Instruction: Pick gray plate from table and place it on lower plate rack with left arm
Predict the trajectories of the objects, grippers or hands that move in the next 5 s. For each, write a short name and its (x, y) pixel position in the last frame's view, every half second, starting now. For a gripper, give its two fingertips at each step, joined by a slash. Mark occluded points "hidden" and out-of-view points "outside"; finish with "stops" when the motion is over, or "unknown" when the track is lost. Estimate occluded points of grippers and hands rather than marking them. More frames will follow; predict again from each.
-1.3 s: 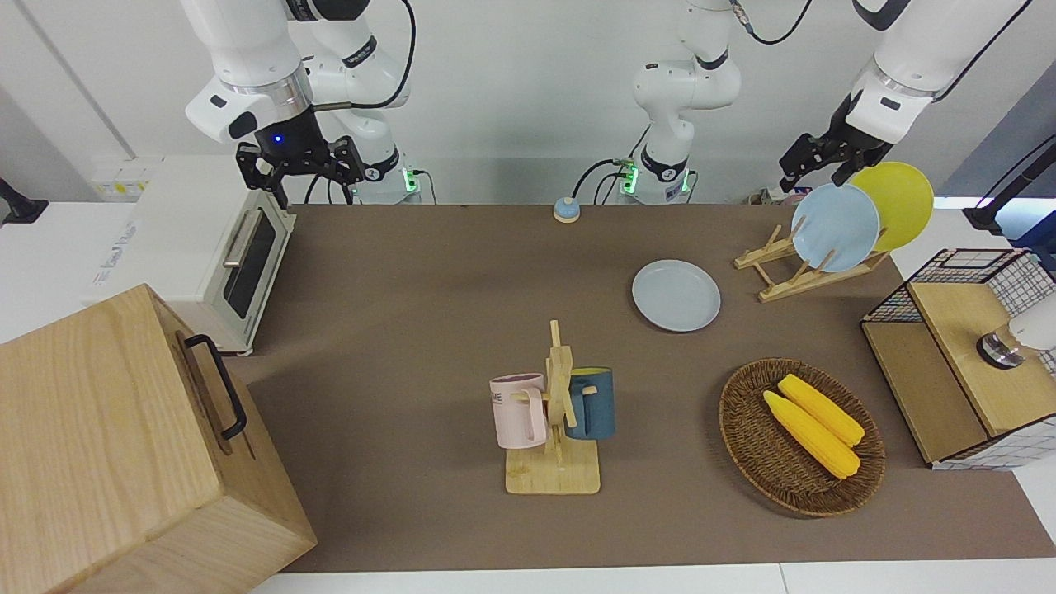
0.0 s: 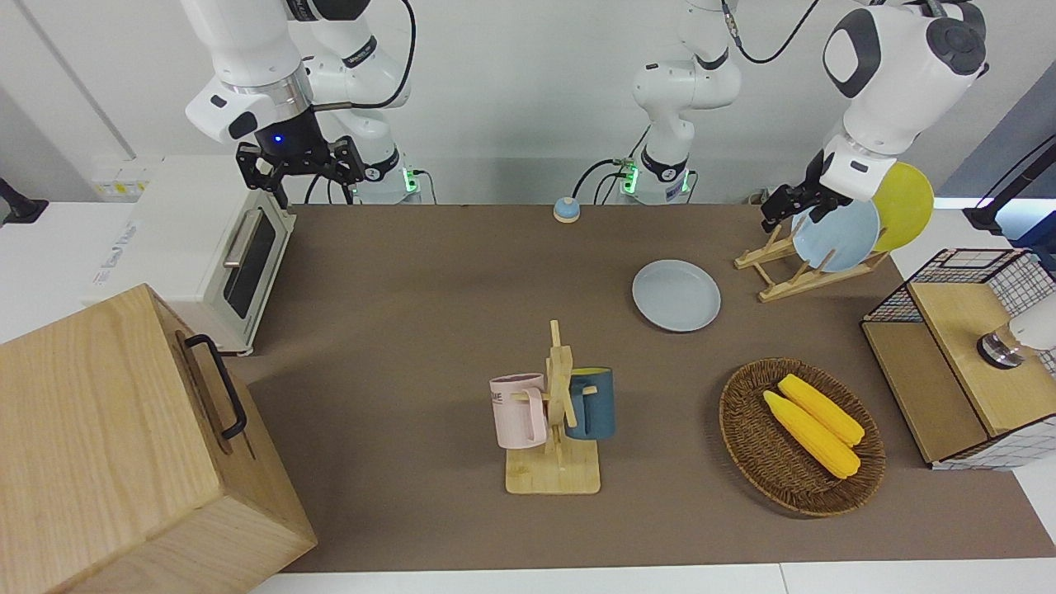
gray plate: (676, 295) (676, 295) (676, 295) (676, 295) (676, 295) (676, 296) (675, 297) (675, 297) (675, 297) (693, 292) (736, 274)
robot's left gripper: (758, 240)/(800, 230) (736, 263)/(775, 253) (718, 270)/(754, 259) (700, 271)/(733, 259) (690, 281)/(721, 269) (689, 286)/(712, 276) (700, 282)/(702, 282) (701, 282)/(702, 282) (703, 283)/(703, 283) (729, 272)/(729, 272) (778, 248)/(778, 248)

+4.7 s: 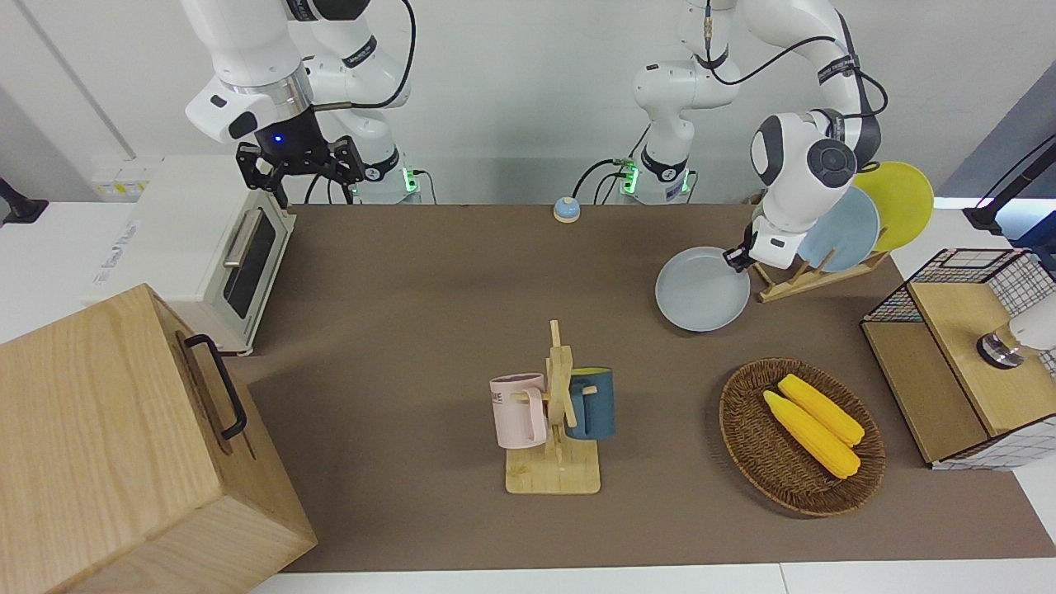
gray plate: (703, 289) (752, 267) (778, 247) (787, 241) (791, 243) (793, 246) (789, 248) stops
robot's left gripper: (741, 267)/(741, 266) (793, 240)/(793, 240) (816, 218)/(817, 217) (821, 206)/(822, 205) (831, 205)/(832, 204) (822, 210)/(822, 209) (803, 220)/(829, 200) (773, 234)/(812, 207) (769, 230)/(812, 208) (781, 207)/(824, 194) (779, 195)/(822, 188)

